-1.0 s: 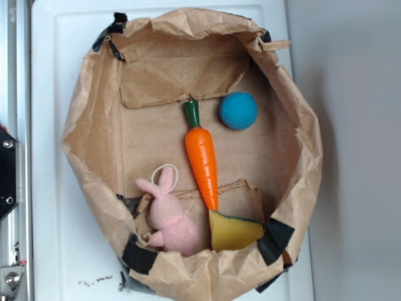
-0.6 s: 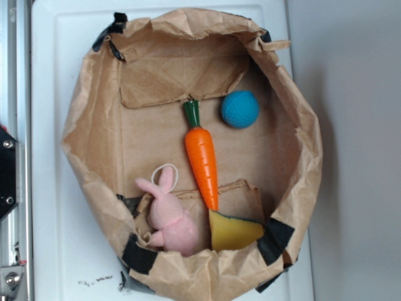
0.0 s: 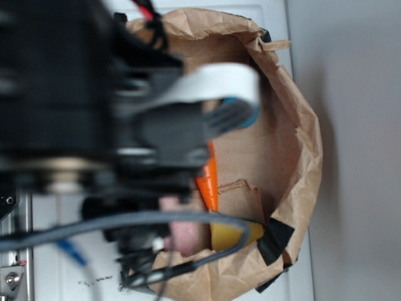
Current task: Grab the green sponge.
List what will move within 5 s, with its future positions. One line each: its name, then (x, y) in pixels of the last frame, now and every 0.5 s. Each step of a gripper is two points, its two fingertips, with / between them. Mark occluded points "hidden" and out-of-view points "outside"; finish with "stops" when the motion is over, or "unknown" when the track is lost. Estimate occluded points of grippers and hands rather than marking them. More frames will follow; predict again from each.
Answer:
orange toy carrot: (201, 157) (201, 157) (201, 157) (201, 157) (201, 157) (188, 162) (176, 164) (167, 165) (167, 167) hidden (152, 159)
pink plush bunny: (170, 219) (170, 219) (170, 219) (170, 219) (170, 219) (170, 219) (170, 220) (169, 221) (169, 222) (161, 226) (152, 226)
robot's right gripper: (119, 133)/(138, 224) (137, 128)/(161, 214) (196, 120)/(215, 191) (226, 127)/(240, 188) (220, 166)/(234, 223) (225, 193)/(238, 249) (216, 207)/(227, 264) (205, 211)/(215, 268) (213, 220)/(226, 276) (195, 234)/(204, 269) (173, 237)/(179, 262)

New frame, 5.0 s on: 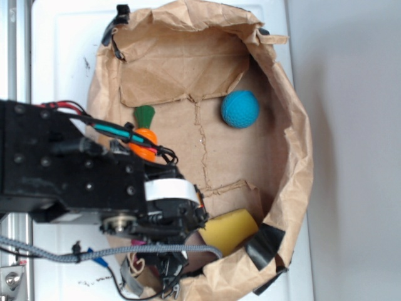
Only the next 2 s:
yellow and green sponge: (229, 232) (228, 232) (224, 231) (218, 226) (214, 223)
robot's right gripper: (173, 237)/(179, 262) (170, 223)/(183, 277) (235, 206)/(255, 264) (247, 201)/(261, 253) (247, 213)/(255, 245)

